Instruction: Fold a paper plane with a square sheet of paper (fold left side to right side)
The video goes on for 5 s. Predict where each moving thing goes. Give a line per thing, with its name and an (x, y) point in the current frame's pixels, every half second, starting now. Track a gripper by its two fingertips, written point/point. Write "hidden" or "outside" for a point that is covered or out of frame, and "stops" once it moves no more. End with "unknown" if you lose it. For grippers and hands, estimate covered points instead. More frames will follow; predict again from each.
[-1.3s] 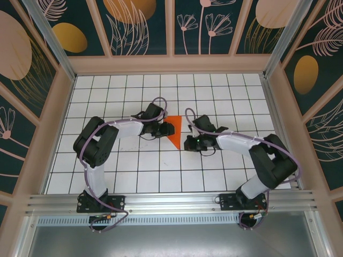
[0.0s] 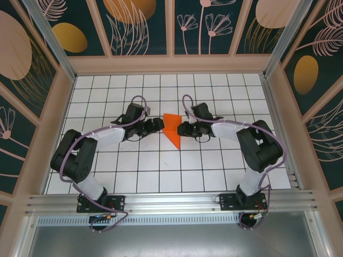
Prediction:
orange paper sheet: (173, 128) (173, 128) (173, 128) (175, 126) (182, 119) (180, 121) (172, 130) stops
robot's left gripper: (154, 130)/(163, 126) (157, 133)/(165, 128) (164, 132)/(170, 129) (168, 128)/(170, 127) (181, 114)/(182, 114) (177, 118)/(178, 117) (170, 128)/(171, 127) stops
robot's right gripper: (178, 132)/(183, 133) (180, 132)/(181, 132) (181, 132)/(181, 132) (181, 129)/(187, 129) (196, 119)/(205, 120) (191, 123)/(200, 123) (177, 141)/(187, 137) (174, 146)/(183, 141) (174, 144)/(186, 138) (171, 142)/(183, 135) (171, 142)/(180, 136)

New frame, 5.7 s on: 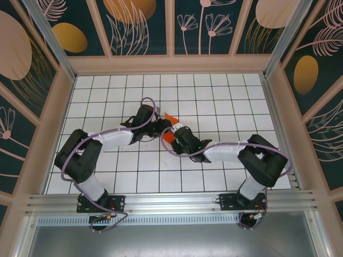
robot's left gripper: (168, 129)/(172, 127) (156, 123)/(162, 119) (158, 131)/(163, 127) (165, 133)/(169, 129) (168, 133)/(173, 129) (168, 136)/(174, 132) (166, 131)/(172, 128) (167, 136)/(172, 133) (167, 136)/(172, 133) (164, 136)/(170, 132) (164, 133)/(170, 130)

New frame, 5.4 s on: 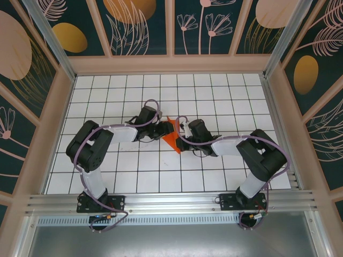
robot's left gripper: (167, 134)/(173, 130) (168, 134)/(174, 131) (168, 133)/(174, 130) (168, 133)/(174, 130) (168, 133)/(174, 130) (168, 133)/(174, 130) (168, 133)/(174, 130) (168, 133)/(174, 130) (168, 129)/(173, 127) (173, 130)/(177, 128) (172, 131)/(177, 129)
robot's right gripper: (176, 142)/(177, 142) (177, 142)/(178, 142) (176, 142)/(180, 141) (178, 129)/(183, 130) (178, 131)/(179, 131) stops

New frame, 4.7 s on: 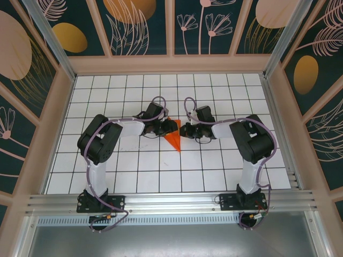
robot's right gripper: (179, 133)/(180, 134) (178, 133)/(181, 133) (180, 134)/(182, 134) (173, 143)/(175, 143) (175, 144)/(177, 145) (175, 145)/(178, 145) (175, 146)/(177, 146) (176, 147)/(177, 147) (178, 150)/(179, 150) (181, 151)/(183, 151) (175, 145)/(176, 145)

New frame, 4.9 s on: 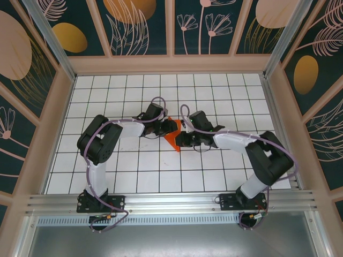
robot's left gripper: (172, 131)/(176, 129) (172, 131)/(177, 128) (169, 126)/(174, 123) (169, 123)/(174, 120) (156, 112)/(162, 109) (165, 125)/(169, 123) (173, 137)/(177, 135) (177, 140)/(181, 137) (177, 139)/(181, 136) (172, 128)/(177, 126) (171, 119)/(176, 116)

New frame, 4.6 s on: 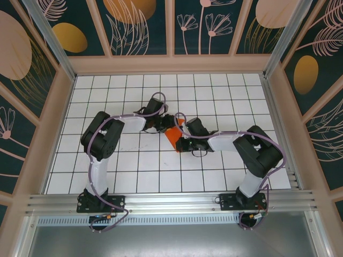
orange paper sheet: (175, 132) (175, 132) (176, 132) (176, 132) (176, 132) (176, 126) (178, 113) (179, 109) stops
robot's left gripper: (172, 126)/(177, 124) (170, 116)/(175, 114) (156, 106)/(162, 102) (167, 125)/(172, 122) (172, 127)/(177, 124) (176, 124)/(180, 122) (179, 104)/(179, 104) (181, 96)/(181, 96) stops
robot's right gripper: (177, 148)/(178, 148) (177, 148)/(177, 148) (180, 143)/(183, 143) (192, 131)/(198, 132) (194, 131)/(199, 132) (194, 133)/(200, 135) (190, 130)/(197, 133) (186, 124)/(188, 125) (185, 120)/(187, 122) (186, 124)/(189, 125) (179, 122)/(180, 123)

